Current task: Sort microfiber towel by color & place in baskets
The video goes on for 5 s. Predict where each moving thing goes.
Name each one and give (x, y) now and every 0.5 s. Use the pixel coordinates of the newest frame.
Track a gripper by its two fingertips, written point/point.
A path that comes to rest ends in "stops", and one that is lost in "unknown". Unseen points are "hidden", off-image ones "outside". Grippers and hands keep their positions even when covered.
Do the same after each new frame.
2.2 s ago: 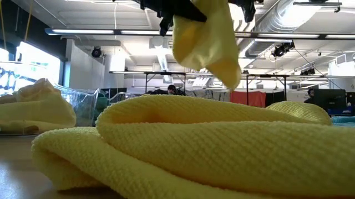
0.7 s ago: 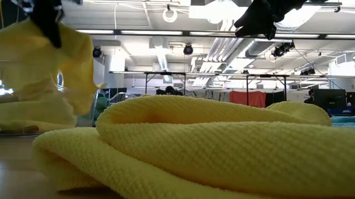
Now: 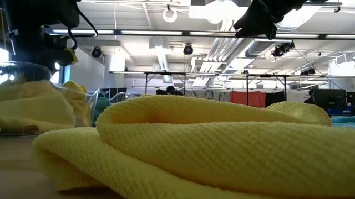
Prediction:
yellow microfiber towel: (51, 102) (51, 102) (53, 88) (52, 98) (55, 101) stops
robot's left gripper: (43, 103)/(44, 102) (48, 97)/(58, 95) (60, 70)/(70, 69) (47, 89)/(57, 89) (53, 115)/(63, 114) (57, 80)/(66, 80) (71, 62)/(79, 60) (73, 41)/(84, 37) outside outside outside
robot's right gripper: (234, 28)/(236, 36) (234, 28)/(236, 36) (234, 28)/(236, 36) (234, 28)/(236, 36) (234, 30)/(236, 37) (235, 30)/(237, 38) (239, 37)/(241, 44) (247, 46)/(249, 52) stops

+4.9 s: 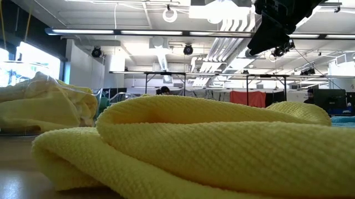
teal microfiber towel: hidden (4, 125) (3, 121) (42, 92) (80, 64) (93, 44) (99, 53) (102, 64) (100, 78) (100, 89) (103, 94)
robot's left gripper: outside outside outside outside outside outside outside (110, 15)/(110, 15) (94, 35)/(94, 35) (103, 86)/(103, 86) (103, 106)/(103, 106)

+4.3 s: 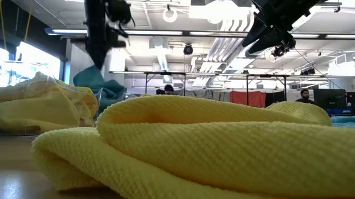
teal microfiber towel: (99, 86) (102, 92) (105, 98) (108, 104) (108, 101) stops
robot's left gripper: (100, 68)/(100, 68) (103, 100)/(103, 100) (101, 114)/(103, 114) (100, 110)/(105, 110) (106, 81)/(110, 80) (93, 87)/(98, 87) (88, 115)/(93, 115) (94, 78)/(99, 77) (97, 68)/(101, 66) (99, 67)/(103, 65) (101, 66)/(104, 65)
robot's right gripper: (243, 46)/(248, 52) (242, 46)/(249, 52) (243, 46)/(249, 52) (243, 46)/(249, 53) (245, 49)/(252, 55) (245, 49)/(252, 55) (245, 49)/(252, 55) (242, 56)/(250, 61) (212, 83)/(219, 88) (239, 107)/(248, 108) (254, 126)/(263, 125)

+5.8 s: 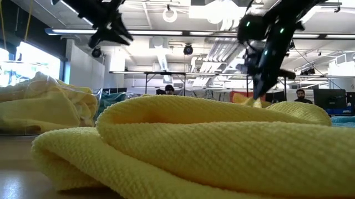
yellow microfiber towel: (252, 108) (256, 92) (239, 72) (244, 71) (250, 70) (256, 69) (212, 54) (129, 42) (74, 38) (54, 36) (48, 39)
robot's left gripper: (131, 44)/(134, 40) (176, 10)/(178, 5) outside (239, 21)/(244, 14) (244, 27)/(253, 15) (239, 38)/(248, 27) (213, 16)/(213, 16) outside outside outside outside
robot's right gripper: (255, 99)/(255, 99) (252, 62)/(252, 62) (244, 25)/(244, 25) (247, 26)/(247, 26) (238, 6)/(238, 6) outside (250, 15)/(248, 23) (254, 23)/(252, 32) (253, 25)/(252, 33) stops

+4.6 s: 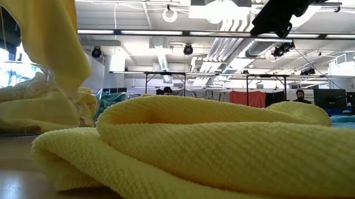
yellow microfiber towel: (57, 101) (57, 102) (57, 103) (55, 107) (53, 109) (50, 109) (50, 109) (50, 109) stops
yellow microfiber towel: (50, 35) (48, 40) (54, 60) (49, 76) (45, 88) (44, 84) (40, 76) (38, 78) (37, 83) (36, 87) (35, 89)
clear plastic basket: (45, 102) (45, 102) (45, 102) (42, 102) (40, 102) (38, 102) stops
robot's left gripper: outside (39, 1)/(39, 1) (59, 51)/(59, 51) (32, 100)/(32, 100) (18, 118)/(18, 118) (18, 113)/(13, 114) (23, 63)/(16, 62) (60, 57)/(54, 56) (34, 101)/(29, 102) (32, 115)/(30, 115) (29, 107)/(29, 107)
robot's right gripper: (254, 25)/(252, 34) (252, 26)/(251, 34) (250, 23)/(249, 32) (248, 24)/(248, 32) (241, 36)/(244, 44) (231, 53)/(237, 61) (229, 49)/(234, 57) stops

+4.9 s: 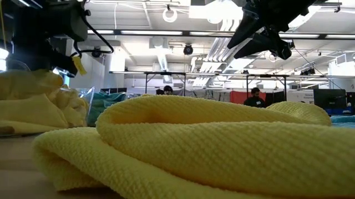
teal microfiber towel: (336, 121) (336, 121) (336, 121) (336, 121) (336, 121) (337, 120) (298, 102) (266, 71) (256, 54) (246, 40) (233, 25)
robot's left gripper: (29, 115)/(28, 115) (42, 75)/(42, 73) (63, 51)/(64, 47) (104, 26)/(104, 19) (142, 28)/(143, 21) (168, 10)/(170, 2) outside outside outside outside outside
robot's right gripper: (229, 48)/(235, 57) (229, 49)/(235, 58) (229, 50)/(235, 59) (248, 74)/(256, 80) (307, 104)/(317, 105) (332, 138)/(334, 135) (297, 88)/(297, 88) (276, 40)/(276, 40) (268, 22)/(268, 22) outside outside

